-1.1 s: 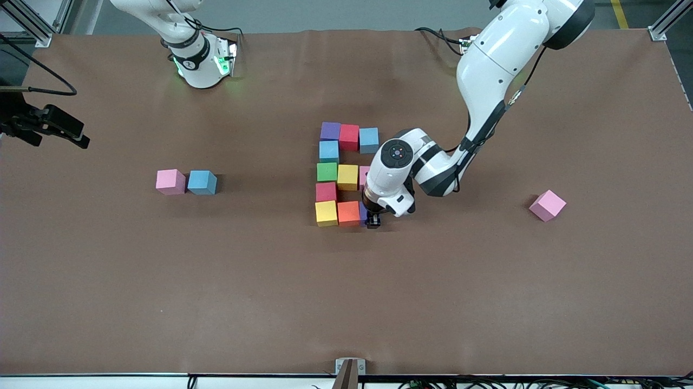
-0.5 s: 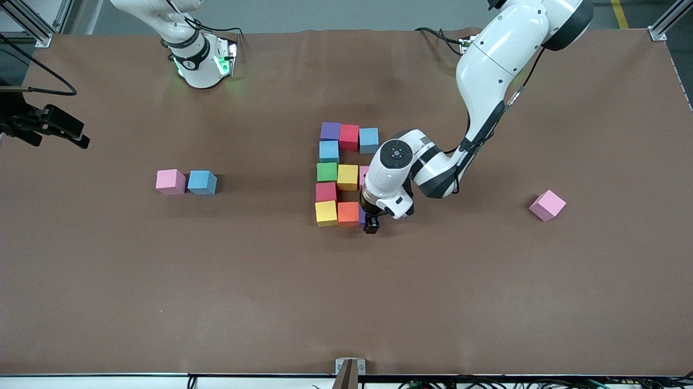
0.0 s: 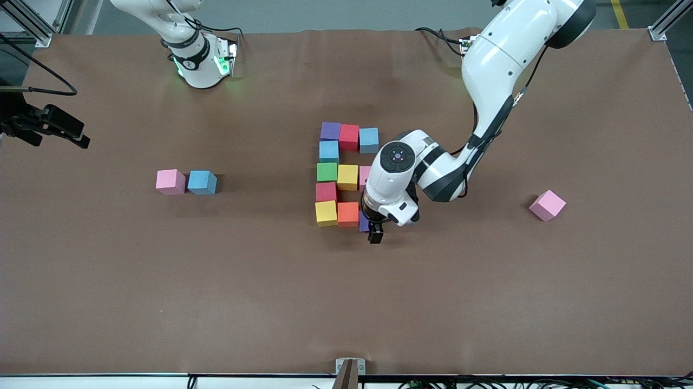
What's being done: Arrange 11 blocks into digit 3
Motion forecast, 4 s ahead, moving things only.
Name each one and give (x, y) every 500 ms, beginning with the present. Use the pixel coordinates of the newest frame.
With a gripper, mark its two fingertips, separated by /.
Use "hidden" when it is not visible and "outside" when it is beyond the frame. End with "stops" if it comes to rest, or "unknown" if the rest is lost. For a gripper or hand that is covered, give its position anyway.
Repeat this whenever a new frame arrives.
robot's left gripper: (371, 239)/(369, 211) (388, 239)/(389, 209) (456, 246)/(472, 217) (524, 233)/(552, 208) (573, 195)/(612, 176) (600, 149)/(647, 136) (598, 124)/(647, 119) (587, 116)/(635, 111) (593, 115)/(640, 110)

